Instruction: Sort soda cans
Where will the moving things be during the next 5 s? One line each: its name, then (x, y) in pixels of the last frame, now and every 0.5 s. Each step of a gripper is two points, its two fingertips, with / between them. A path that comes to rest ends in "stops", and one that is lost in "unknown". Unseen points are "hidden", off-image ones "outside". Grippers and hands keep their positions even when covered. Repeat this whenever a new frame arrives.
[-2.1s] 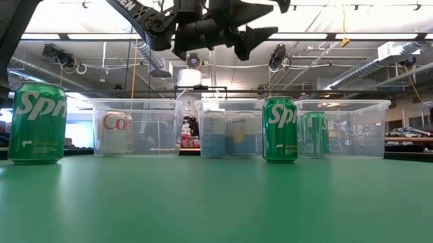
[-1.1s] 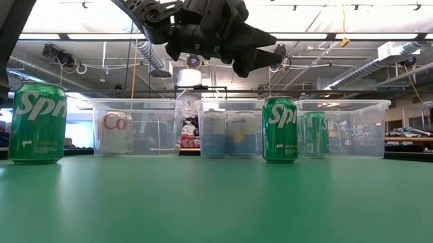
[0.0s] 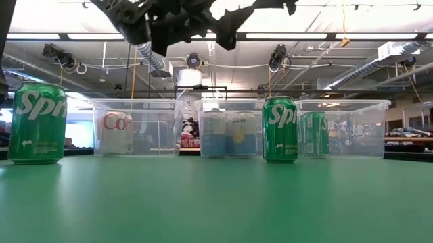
green Sprite can: (280, 130) (280, 130) (280, 130) (280, 130) (280, 130) (280, 130) (280, 130) (280, 130) (277, 130) (273, 100) (291, 57)
robot's left gripper: (254, 7)/outside (238, 3)/outside (239, 7)/outside (241, 32)/(225, 10) (238, 64)/(231, 46) (240, 61)/(236, 43) (238, 62)/(237, 55) stops
robot's right gripper: (252, 7)/(252, 7) outside outside outside (257, 37)/(257, 37) (269, 60)/(269, 62) (271, 81)/(277, 90) (271, 94)/(279, 101) (261, 116)/(271, 121) (256, 99)/(268, 105) (276, 47)/(291, 53)

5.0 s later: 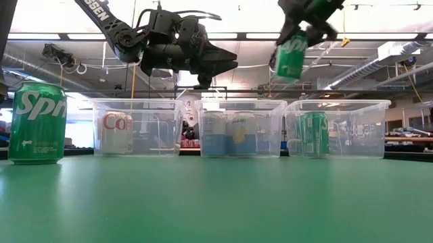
green Sprite can: (291, 57) (329, 86) (332, 107) (331, 117) (331, 127) (330, 134) (332, 134) (334, 134) (334, 134) (330, 134) (329, 134)
robot's right gripper: (276, 47)/(291, 53) (313, 77)/(332, 76) (318, 98)/(337, 99) (311, 106)/(329, 107) (315, 127)/(333, 126) (312, 128)/(333, 127) (308, 112)/(328, 111) (324, 95)/(328, 96) (336, 116)/(336, 116) (328, 122)/(328, 122) (340, 118)/(340, 118)

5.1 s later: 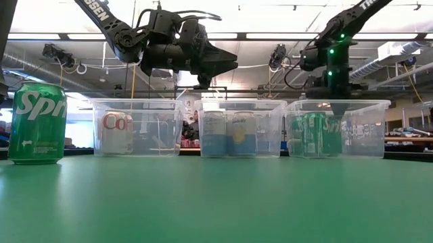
robot's left gripper: (238, 65)/(237, 58) (239, 64)/(238, 58) (239, 69)/(239, 69) (237, 72)/(237, 72) (240, 65)/(240, 65) (243, 53)/(243, 53) (245, 57)/(245, 57) (247, 65)/(247, 65) (247, 69)/(247, 69) (245, 71)/(245, 71) (248, 65)/(248, 65)
robot's right gripper: (338, 119)/(338, 119) (328, 118)/(328, 118) (307, 85)/(307, 85) (251, 32)/(251, 32) (214, 3)/(214, 3) (218, 12)/(218, 12) (215, 17)/(215, 17) outside outside outside (216, 10)/(216, 10)

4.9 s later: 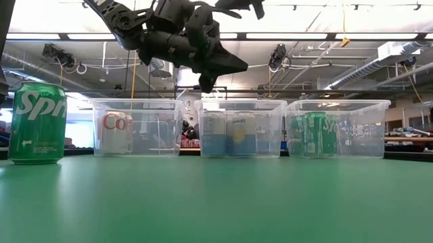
green Sprite can: (38, 123) (38, 123) (38, 123) (38, 123) (38, 123) (38, 123) (38, 123) (40, 123) (99, 124) (174, 125) (236, 125)
robot's left gripper: (247, 67)/(247, 67) (250, 59)/(250, 59) (212, 51)/(212, 51) (137, 66)/(137, 66) (73, 51)/(73, 51) (56, 55)/(57, 42) (35, 77)/(37, 62) (37, 104)/(34, 92) (75, 108)/(73, 96) (166, 110)/(170, 98) (236, 114)/(240, 104)
robot's right gripper: (216, 9)/(216, 9) (216, 16)/(217, 16) (235, 12)/(235, 12) (215, 37)/(215, 37) (203, 37)/(203, 37) (204, 38)/(204, 38) (204, 40)/(204, 40) (204, 40)/(204, 40) (205, 40)/(205, 40) (234, 26)/(234, 26) (270, 21)/(270, 21)

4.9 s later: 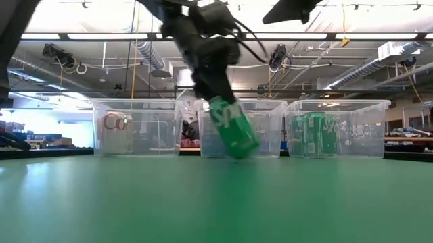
green Sprite can: (233, 126) (244, 119) (250, 116) (249, 122) (248, 127) stops
robot's left gripper: (226, 111)/(231, 102) (254, 114)/(258, 106) (236, 111)/(235, 103) (243, 117)/(243, 108) (272, 102)/(274, 94) (293, 87)/(293, 83) (311, 52)/(311, 50) (313, 40)/(313, 38) (272, 33)/(272, 33) (195, 27)/(195, 27) (175, 35)/(175, 35)
robot's right gripper: (262, 23)/(262, 23) (287, 17)/(287, 17) (287, 18)/(287, 18) (287, 17)/(287, 17) (287, 17)/(287, 17) outside (291, 5)/(291, 5) outside (296, 26)/(296, 26) (260, 55)/(261, 57) (235, 66)/(244, 72)

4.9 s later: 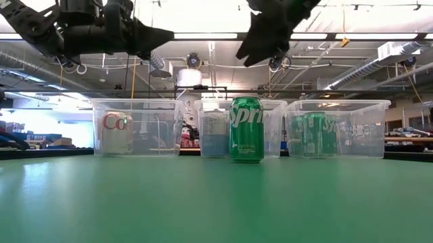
green Sprite can: (247, 130) (247, 130) (248, 121) (255, 113) (285, 107) (315, 100) (338, 100) (336, 124) (335, 134) stops
robot's left gripper: (175, 35)/(175, 35) (175, 40)/(175, 40) (175, 51)/(175, 51) stops
robot's right gripper: (238, 60)/(246, 66) (233, 97)/(243, 99) (238, 108)/(247, 111) (241, 75)/(250, 81) (293, 45)/(304, 45) (316, 54)/(330, 53) (327, 88)/(342, 87) (324, 112)/(340, 112) (321, 121)/(337, 121) (317, 117)/(335, 117) (302, 76)/(315, 81)

